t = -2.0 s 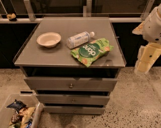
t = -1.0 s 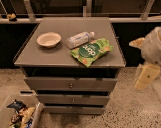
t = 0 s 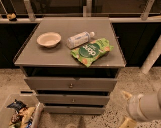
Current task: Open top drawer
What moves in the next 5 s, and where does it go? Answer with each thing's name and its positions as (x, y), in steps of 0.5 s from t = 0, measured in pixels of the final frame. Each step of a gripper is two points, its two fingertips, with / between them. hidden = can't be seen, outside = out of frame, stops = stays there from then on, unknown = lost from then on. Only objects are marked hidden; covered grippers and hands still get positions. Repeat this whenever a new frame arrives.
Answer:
robot gripper: (122, 91)/(118, 127) (117, 102)/(114, 127) (116, 102)/(112, 127) (110, 95)/(106, 127) (105, 88)/(101, 123) (100, 81)/(97, 115) (95, 75)/(93, 107) (96, 73)/(93, 104) (98, 68)/(95, 97) (100, 68)/(96, 97) (99, 71)/(96, 94)

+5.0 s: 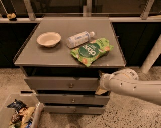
gray top drawer: (71, 80) (71, 80) (71, 80) (71, 81) (70, 82) (70, 82) (70, 82) (70, 83) (70, 83) stops
robot gripper: (99, 71)/(96, 94) (98, 74)/(96, 89) (98, 75)/(96, 88) (98, 76)/(96, 88) (98, 78)/(96, 89) (97, 79)/(96, 90) (98, 79)/(97, 90) (98, 80)/(97, 92) (98, 81)/(97, 93) (99, 83)/(97, 94) (99, 83)/(98, 95)

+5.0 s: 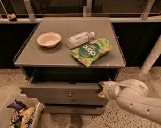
robot gripper: (99, 83)/(98, 95) (100, 84)/(98, 95) (100, 84)/(98, 96) (101, 86)/(99, 96) (102, 87)/(100, 94) (104, 99)/(103, 102) (105, 105)/(104, 108) (105, 105)/(104, 108) (105, 105)/(104, 108) (107, 101)/(104, 113) (112, 90)/(105, 127)

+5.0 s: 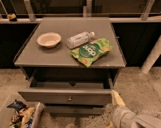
robot gripper: (112, 90)/(105, 127) (110, 88)/(103, 125) (108, 84)/(102, 120) (106, 83)/(100, 115) (106, 82)/(100, 111) (105, 84)/(100, 103) (105, 85)/(101, 99) (105, 85)/(101, 99) (105, 85)/(101, 99) (105, 86)/(101, 98) (104, 87)/(101, 99)

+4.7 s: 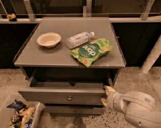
gray top drawer: (70, 87) (70, 87) (69, 88) (69, 88) (69, 88) (69, 89) (69, 89) (69, 90) (69, 90) (69, 91) (69, 92)
robot gripper: (104, 86)/(101, 98) (104, 87)/(102, 99) (104, 89)/(102, 100) (104, 89)/(102, 99) (104, 90)/(102, 99) (104, 93)/(103, 101) (105, 94)/(103, 102) (105, 94)/(103, 102) (105, 96)/(103, 104) (105, 97)/(104, 105) (105, 100)/(104, 108)

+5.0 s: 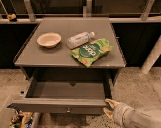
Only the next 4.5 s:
gray top drawer: (69, 92) (68, 93) (68, 93) (68, 94) (68, 94) (68, 95) stops
robot gripper: (105, 100)/(104, 108) (105, 101)/(104, 109) (105, 102)/(104, 110) (106, 103)/(104, 111) (106, 103)/(104, 111) (106, 104)/(105, 113) (106, 106)/(105, 114) stops

